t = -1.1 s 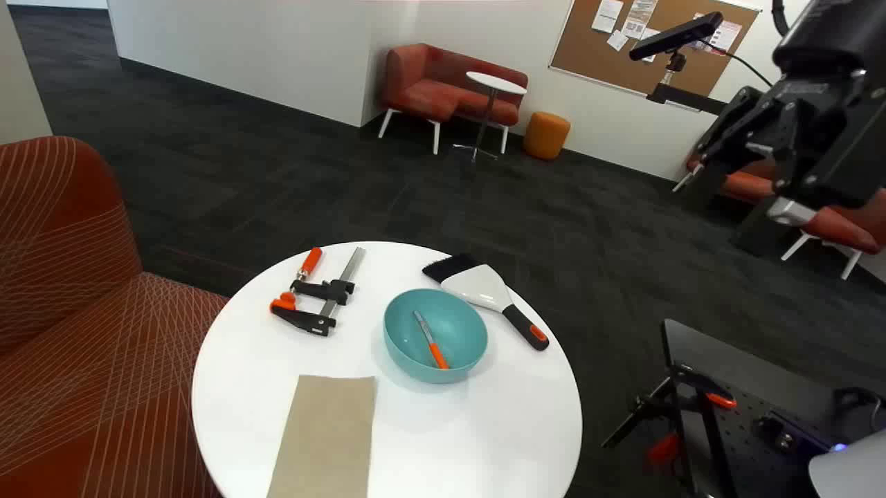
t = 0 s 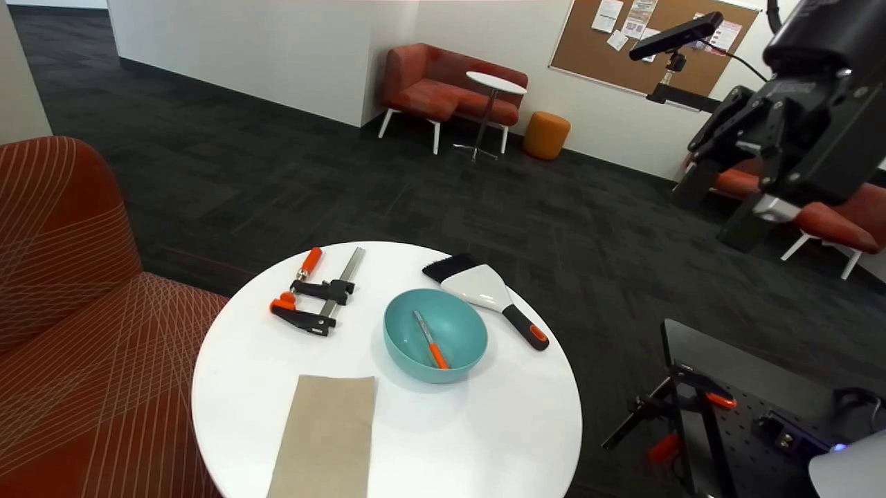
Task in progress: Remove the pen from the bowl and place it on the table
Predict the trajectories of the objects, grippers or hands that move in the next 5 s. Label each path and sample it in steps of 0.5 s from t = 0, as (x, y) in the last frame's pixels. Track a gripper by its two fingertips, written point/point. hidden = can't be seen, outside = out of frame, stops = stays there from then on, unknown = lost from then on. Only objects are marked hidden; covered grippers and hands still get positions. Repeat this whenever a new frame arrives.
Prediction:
orange and grey pen: (431, 340) (431, 340) (431, 340) (431, 340) (431, 340) (431, 339) (434, 333) (437, 328) (468, 340) (514, 372) (517, 403)
gripper: (676, 205)/(725, 241) (571, 187)/(565, 204) (495, 224)/(466, 239) (462, 280)/(425, 296) (449, 311)/(408, 326) (441, 326)/(407, 338) (428, 334)/(418, 338) (418, 320)/(412, 322) (450, 297)/(444, 299) (497, 351)/(493, 357) (491, 386)/(488, 394)

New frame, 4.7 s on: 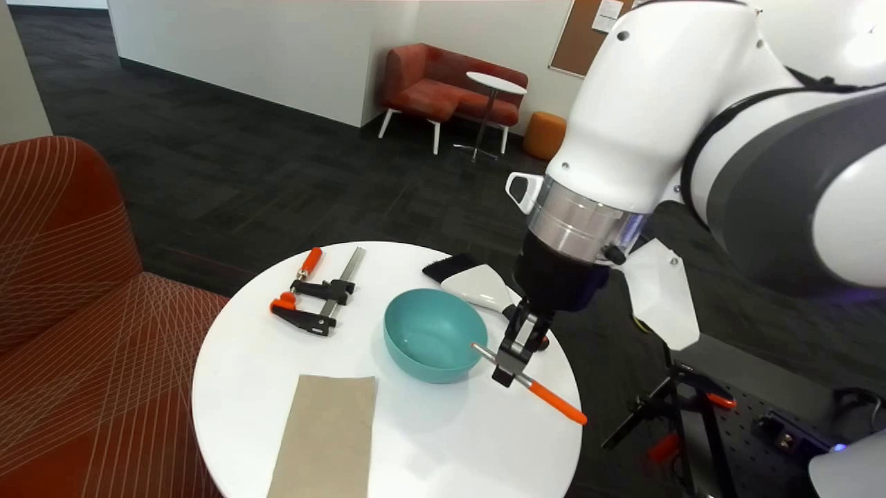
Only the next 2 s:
orange and grey pen: (529, 383) (511, 413) (493, 442) (477, 461) (473, 461)
gripper: (503, 370)/(499, 377) (487, 395)/(484, 403) (473, 435)/(471, 443) (458, 439)/(452, 460) (446, 408)/(429, 466)

